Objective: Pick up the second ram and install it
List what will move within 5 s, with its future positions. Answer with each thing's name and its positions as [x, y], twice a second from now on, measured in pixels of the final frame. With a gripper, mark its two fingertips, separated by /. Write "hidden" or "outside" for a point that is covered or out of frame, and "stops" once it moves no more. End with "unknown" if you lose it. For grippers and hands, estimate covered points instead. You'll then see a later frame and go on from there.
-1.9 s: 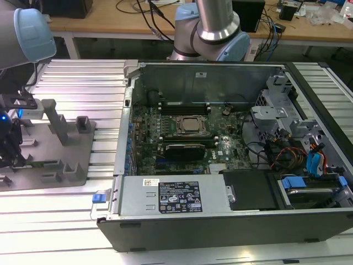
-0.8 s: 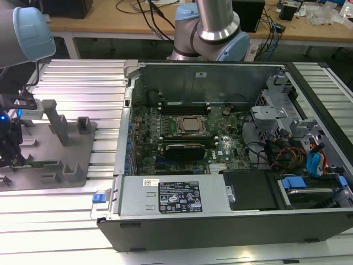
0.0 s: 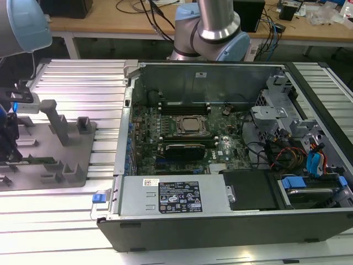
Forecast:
green RAM stick: [24, 161] [19, 156] [15, 152] [10, 146] [5, 139] [0, 131] [0, 124] [0, 115] [0, 109] [0, 107] [0, 104]
gripper: [15, 167]/[15, 167] [12, 163]/[12, 163] [8, 157]/[8, 157] [3, 152]/[3, 152] outside outside outside outside outside outside outside

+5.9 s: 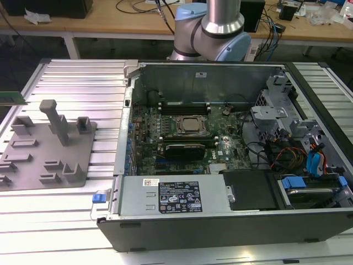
green RAM stick: [0, 99] [0, 99] [0, 99] [2, 99] [7, 99] [15, 99] [25, 99] [34, 99] [41, 99] [48, 99] [54, 98]
gripper: outside outside outside outside [2, 104]/[2, 104] [9, 104]/[9, 104] [17, 104]/[17, 104] [27, 104]/[27, 104] [36, 104]/[36, 104] [44, 104]/[44, 104] [47, 103]/[47, 103]

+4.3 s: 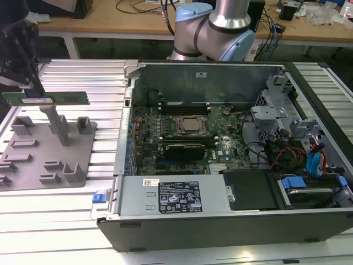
green RAM stick: [46, 99] [52, 98] [60, 98] [69, 98] [74, 98] [84, 98] [94, 98] [107, 98] [121, 98] [136, 98] [150, 98]
gripper: [41, 104]/[41, 104] [45, 103]/[45, 103] [52, 103]/[52, 103] [62, 103]/[62, 103] [66, 103]/[66, 103] [76, 103]/[76, 103] [86, 103]/[86, 103] [99, 103]/[99, 103] [110, 103]/[110, 103] [123, 103]/[123, 103] [134, 103]/[134, 103]

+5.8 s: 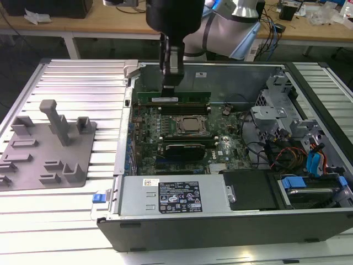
green RAM stick: [174, 98] [178, 99] [182, 101] [186, 102] [190, 103] [193, 105] [194, 106] [194, 106] [193, 108] [192, 109] [192, 112]
gripper: [163, 103]/[163, 103] [174, 102]/[174, 102] [178, 103]/[178, 103] [179, 106]/[179, 106] [181, 106]/[181, 106] [185, 109]/[185, 109] [187, 110]/[187, 110] [186, 109]/[186, 109] [185, 112]/[185, 112] [185, 113]/[185, 113] [184, 115]/[184, 115]

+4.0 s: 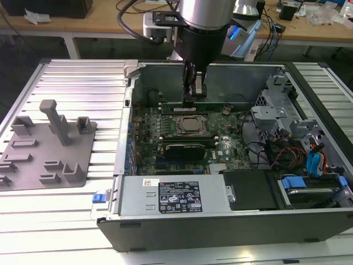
green RAM stick: [193, 108] [192, 109] [192, 112] [191, 114] [191, 118] [191, 120] [191, 120] [191, 120] [190, 122] [190, 124] [189, 126]
gripper: [185, 112]/[185, 112] [185, 113]/[185, 113] [184, 115]/[184, 115] [183, 118]/[183, 118] [183, 123]/[183, 123] [183, 124]/[183, 124] [183, 124]/[183, 124] [183, 125]/[183, 125] [183, 125]/[183, 125] [183, 128]/[183, 128] [182, 130]/[182, 130]

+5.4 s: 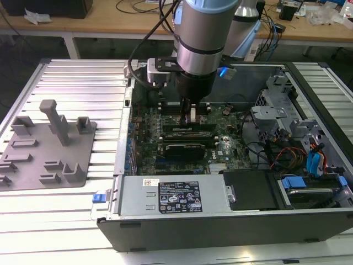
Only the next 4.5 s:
green RAM stick: [189, 128] [189, 131] [189, 132] [189, 132] [189, 133] stops

